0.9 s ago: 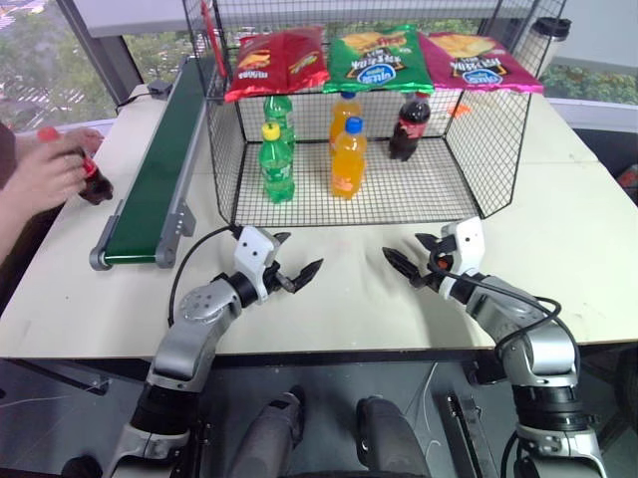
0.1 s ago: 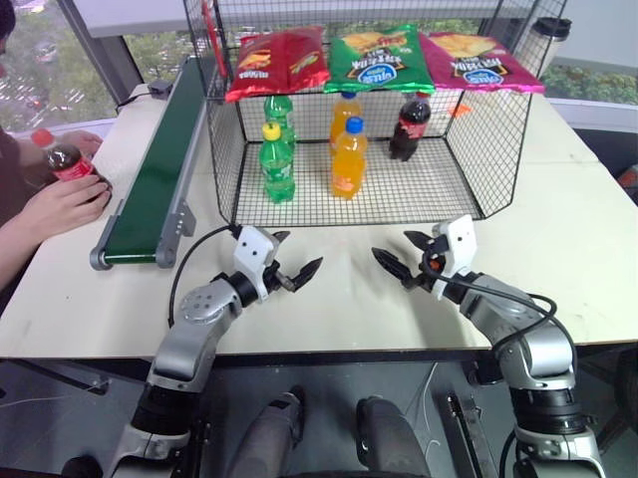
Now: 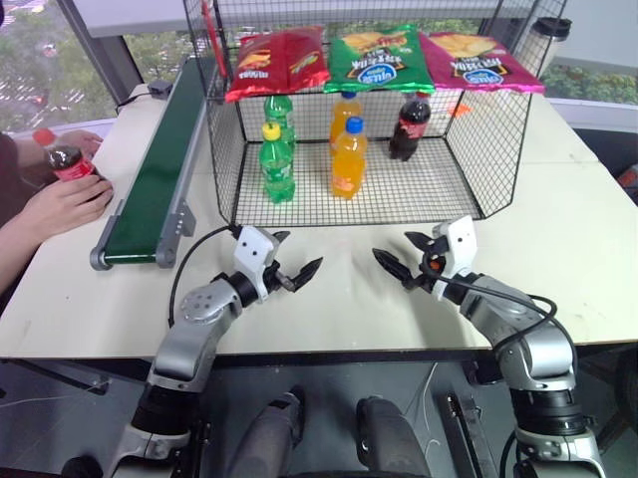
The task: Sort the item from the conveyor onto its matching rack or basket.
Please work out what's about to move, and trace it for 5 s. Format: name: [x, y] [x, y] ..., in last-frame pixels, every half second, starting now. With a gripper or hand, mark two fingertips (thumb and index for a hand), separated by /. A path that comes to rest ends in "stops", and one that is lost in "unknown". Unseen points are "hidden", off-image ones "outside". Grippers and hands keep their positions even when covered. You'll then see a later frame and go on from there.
cola bottle with red cap: [74, 169] [70, 143] [156, 73] [171, 71] [159, 93] [145, 120] [126, 162] [110, 200] [118, 170] [275, 197] [329, 211]
left gripper: [290, 232]/[323, 257] [292, 230]/[325, 256] [290, 230]/[323, 255] [271, 221]/[306, 245] [190, 188]/[236, 199] [93, 195]/[147, 186] [99, 202]/[152, 195] [106, 212]/[159, 208] [118, 181]/[169, 177] [278, 206]/[308, 226] [337, 224]/[358, 247]
right gripper: [372, 248]/[404, 232] [373, 248]/[405, 232] [373, 248]/[405, 232] [365, 244]/[396, 225] [344, 241]/[372, 212] [331, 240]/[358, 206] [324, 243]/[350, 206] [320, 245]/[344, 205] [326, 241]/[352, 203] [333, 211]/[362, 175] [329, 208]/[361, 175]
hand on the left: [79, 180]/[100, 177] [78, 149]/[101, 145] [153, 75]/[177, 73] [94, 45]/[120, 58] outside outside outside outside outside outside outside
hand on the right: [98, 135]/[103, 143] [94, 136]/[100, 145] [94, 137]/[100, 145] [101, 138]/[99, 147] [100, 140]/[98, 149] [99, 142]/[98, 149] [99, 141]/[98, 148] [99, 139]/[100, 147] [94, 141]/[97, 148] [94, 141]/[89, 152] [96, 140]/[92, 150]

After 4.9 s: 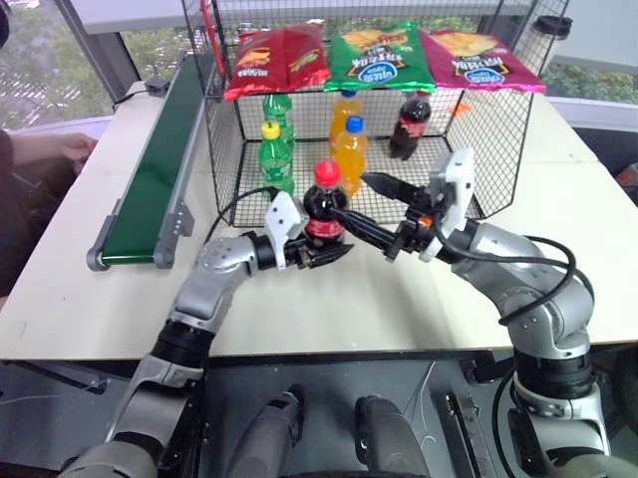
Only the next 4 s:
cola bottle with red cap: [325, 209] [344, 217] [343, 216] [369, 193] [395, 170] [409, 160] [414, 161] [418, 164] [420, 164]
left gripper: [333, 222]/[354, 245] [352, 230]/[373, 254] [349, 230]/[368, 254] [332, 222]/[357, 249] [316, 213]/[345, 243] [309, 205]/[343, 236] [310, 201]/[345, 230] [309, 200]/[344, 230] [305, 201]/[339, 231]
right gripper: [330, 208]/[361, 175] [327, 206]/[361, 174] [333, 195]/[351, 177] [362, 169]/[381, 155] [391, 142]/[411, 132] [405, 132]/[425, 125] [410, 135]/[432, 128] [409, 134]/[442, 125] [410, 149]/[454, 133]

